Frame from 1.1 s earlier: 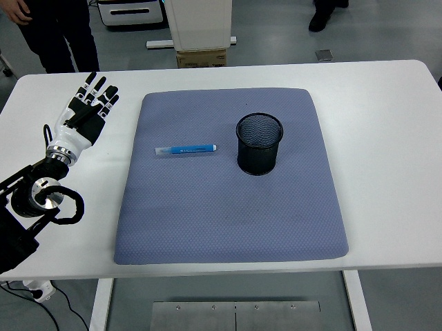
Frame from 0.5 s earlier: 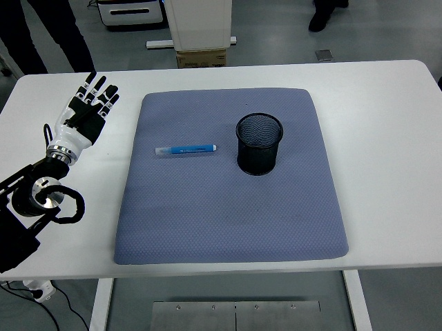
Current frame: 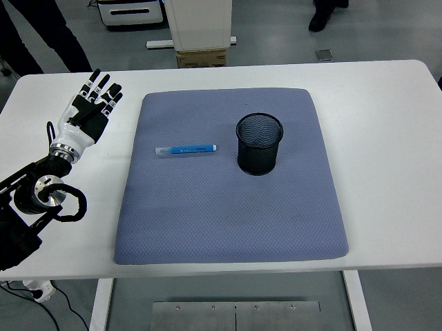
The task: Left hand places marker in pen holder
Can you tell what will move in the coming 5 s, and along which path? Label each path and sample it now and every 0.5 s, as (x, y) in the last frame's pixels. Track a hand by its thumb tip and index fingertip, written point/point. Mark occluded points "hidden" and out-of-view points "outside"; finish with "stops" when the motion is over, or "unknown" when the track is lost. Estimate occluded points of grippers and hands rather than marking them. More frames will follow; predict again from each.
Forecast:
black and white robot hand: (119, 85)/(98, 69) (138, 86)/(115, 57) (165, 117)/(153, 73) (184, 149)/(187, 92) (184, 163)/(200, 106) (186, 168)/(207, 114) (187, 168)/(205, 118) (190, 158)/(207, 131) (191, 162)/(206, 143) (191, 159)/(204, 146) (191, 158)/(201, 150)

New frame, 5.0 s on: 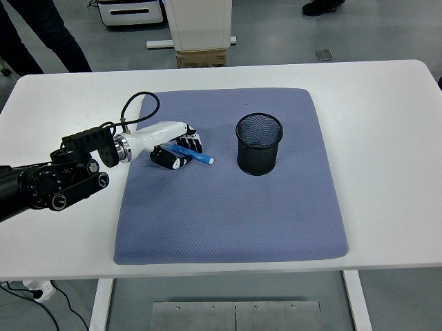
blue marker: (185, 152) (185, 143) (188, 132) (192, 121) (209, 94) (242, 81) (274, 77) (279, 103) (287, 106) (284, 115) (265, 139)
black and white robot hand: (191, 158)/(201, 150) (191, 149)/(200, 143) (193, 138)/(201, 132) (197, 126)/(205, 118) (216, 100)/(223, 90) (250, 85)/(256, 73) (278, 80)/(283, 67) (283, 105)/(287, 92) (289, 109)/(294, 95) (292, 116)/(294, 94) (289, 121)/(278, 66)

